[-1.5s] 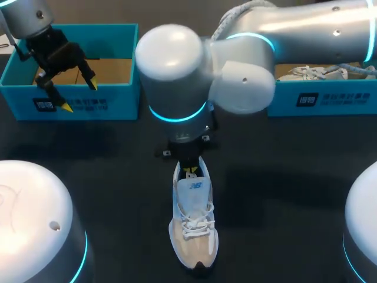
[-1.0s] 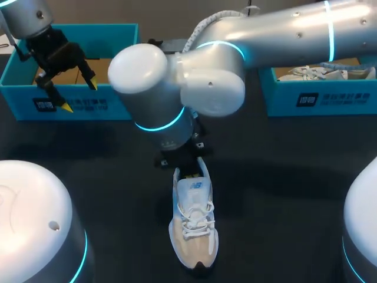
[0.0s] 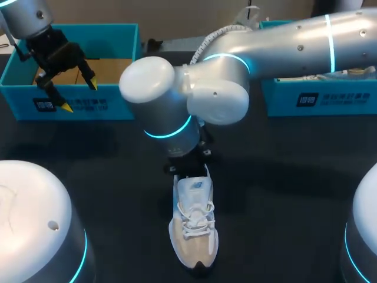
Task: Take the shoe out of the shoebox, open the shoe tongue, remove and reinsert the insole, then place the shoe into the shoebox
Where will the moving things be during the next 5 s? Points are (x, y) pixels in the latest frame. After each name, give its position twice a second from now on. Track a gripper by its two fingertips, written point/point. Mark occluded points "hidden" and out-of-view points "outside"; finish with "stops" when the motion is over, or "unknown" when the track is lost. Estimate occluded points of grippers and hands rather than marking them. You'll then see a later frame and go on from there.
robot's right gripper: (202, 185)/(202, 185) (200, 191)/(200, 191) (192, 186)/(192, 186) (191, 185)/(194, 185) (178, 191)/(204, 186) (173, 192)/(206, 186) (169, 202)/(204, 197) (178, 207)/(203, 204) (185, 194)/(198, 192) (188, 192)/(201, 190) (187, 190)/(200, 187)

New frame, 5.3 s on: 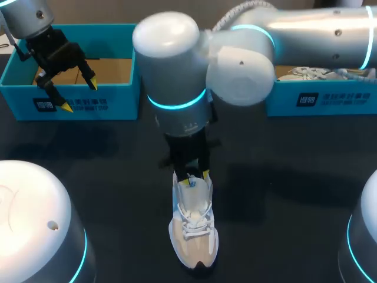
white and beige sneaker: (193, 212) (193, 212) (193, 212) (193, 212) (193, 212) (193, 212) (193, 210) (201, 197) (212, 181) (220, 164) (244, 127)
robot's right gripper: (189, 184)/(201, 178) (181, 176)/(203, 151) (187, 176)/(193, 145) (188, 170)/(186, 140) (192, 169)/(191, 141) (193, 170)/(193, 144) (192, 168)/(192, 150) (192, 161)/(193, 158) (207, 136)/(207, 132) (218, 117)/(218, 113) (247, 75)/(247, 70)

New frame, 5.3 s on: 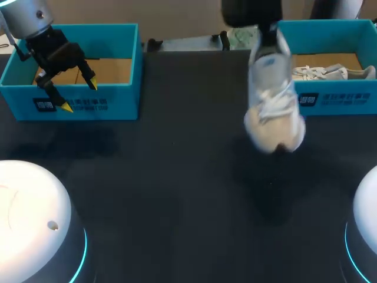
white and beige sneaker: (273, 90) (282, 82) (303, 48) (314, 21) (322, 16) (342, 16) (346, 18) (335, 16) (329, 15) (328, 19) (327, 20)
robot's right gripper: (272, 45)/(272, 40) (282, 36)/(282, 32) (302, 3)/outside outside outside outside outside outside outside outside (374, 7)/outside

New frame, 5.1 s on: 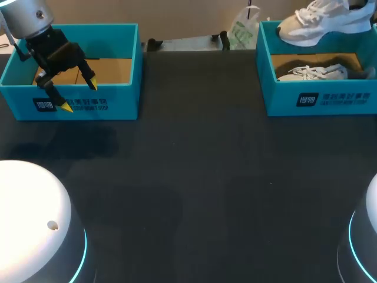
white and beige sneaker: (327, 21) (327, 28) (328, 30) (328, 37) (325, 40) (320, 43) (318, 46) (315, 49) (314, 51) stops
robot's right gripper: (374, 7)/outside (374, 21)/outside (375, 26)/outside (374, 35)/outside (370, 36)/(374, 36) (364, 39)/(368, 38) (361, 43)/(365, 42) (355, 49)/(359, 48) (352, 56)/(356, 55) (348, 58)/(359, 56) (341, 52)/(367, 49)

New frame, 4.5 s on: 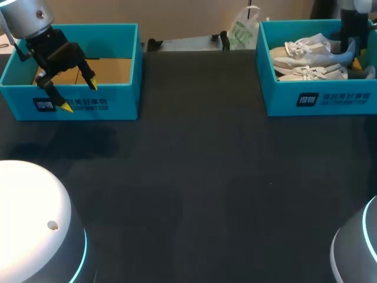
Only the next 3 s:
robot's left gripper: (93, 91)/(72, 111) (93, 91)/(72, 111) (93, 91)/(72, 111) (92, 90)/(72, 110) (69, 68)/(61, 90) (50, 59)/(57, 78) (28, 51)/(49, 64)
robot's right gripper: (348, 58)/(359, 56) (341, 52)/(367, 49) (331, 37)/(359, 34) (327, 49)/(358, 46) (323, 67)/(356, 65) (322, 70)/(355, 69) (323, 71)/(356, 70)

